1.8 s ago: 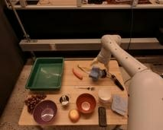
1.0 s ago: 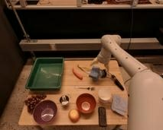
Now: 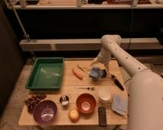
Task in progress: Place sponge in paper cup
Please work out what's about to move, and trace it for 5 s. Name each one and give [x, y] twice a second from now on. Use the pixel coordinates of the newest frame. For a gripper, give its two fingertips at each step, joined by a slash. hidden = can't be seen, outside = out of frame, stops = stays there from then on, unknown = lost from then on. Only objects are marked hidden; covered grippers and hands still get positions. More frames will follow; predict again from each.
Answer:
blue sponge: [95, 73] [95, 73] [95, 73] [95, 73] [95, 73] [95, 73] [95, 73] [95, 73] [95, 73] [95, 73] [102, 73]
robot's right gripper: [106, 71]/[91, 66] [106, 71]/[91, 66] [106, 71]/[91, 66] [104, 69]/[89, 64] [104, 69]/[88, 65] [105, 74]/[89, 69] [103, 74]/[88, 69] [101, 74]/[86, 70] [97, 74]/[89, 72] [95, 72]/[94, 72] [101, 71]/[100, 71]

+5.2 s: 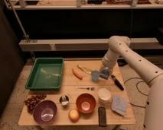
blue sponge: [105, 73] [105, 73] [108, 83] [113, 88] [118, 94] [117, 96] [114, 96] [111, 95] [108, 93] [107, 93] [106, 94]
robot's right gripper: [103, 72]/[102, 72] [102, 73]/[101, 72] [105, 81]/[104, 81] [117, 90]/[116, 90] [116, 91]/[115, 91] [114, 93]/[112, 93] [111, 93]/[110, 93] [108, 91]/[107, 91] [105, 90]/[104, 90] [104, 91]/[103, 91] [105, 92]/[102, 92]

